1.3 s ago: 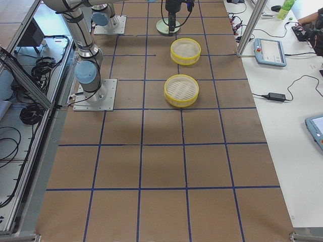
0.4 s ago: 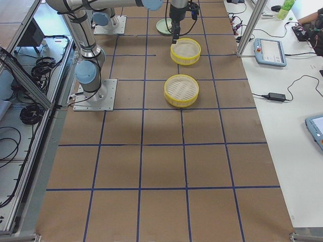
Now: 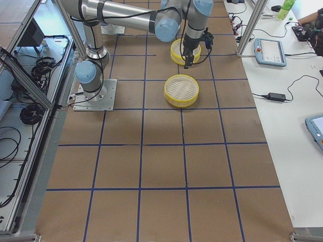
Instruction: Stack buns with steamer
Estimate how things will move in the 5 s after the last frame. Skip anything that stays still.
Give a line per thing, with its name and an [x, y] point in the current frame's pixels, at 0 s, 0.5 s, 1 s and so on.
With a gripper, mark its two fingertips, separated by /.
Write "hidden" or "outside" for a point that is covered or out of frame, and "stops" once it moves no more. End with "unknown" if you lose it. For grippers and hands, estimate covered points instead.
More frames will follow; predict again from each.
yellow steamer basket: [181, 91] [181, 91] [181, 91] [181, 91] [181, 91] [181, 91] [181, 90] [184, 81] [187, 73] [187, 57] [187, 43]
white bun: hidden hidden hidden [168, 27] [172, 27] [176, 28] [180, 28] hidden hidden hidden hidden
right gripper: [186, 69]/[187, 66] [184, 82]/[185, 79] [182, 96]/[183, 93] [180, 109]/[181, 105] [181, 108]/[181, 104] [182, 106]/[182, 104] [183, 103]/[183, 101] [186, 94]/[186, 92] [188, 85]/[189, 83] [185, 68]/[186, 66] [181, 52]/[182, 50]
left gripper: outside outside outside [169, 27]/[170, 24] [173, 27]/[174, 25] [177, 27]/[177, 25] [180, 29]/[181, 27] [182, 36]/[183, 33] [184, 43]/[185, 40] outside outside

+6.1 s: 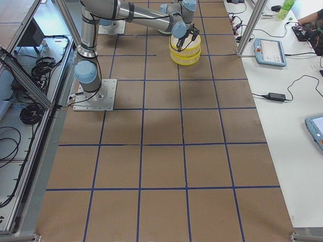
right gripper: [179, 51]/[179, 49] [179, 51]/[179, 49] [179, 52]/[180, 50] [180, 52]/[180, 50] [181, 53]/[181, 50] [182, 54]/[182, 51] [180, 49]/[180, 46] [175, 39]/[175, 37] [173, 36]/[173, 33] stops

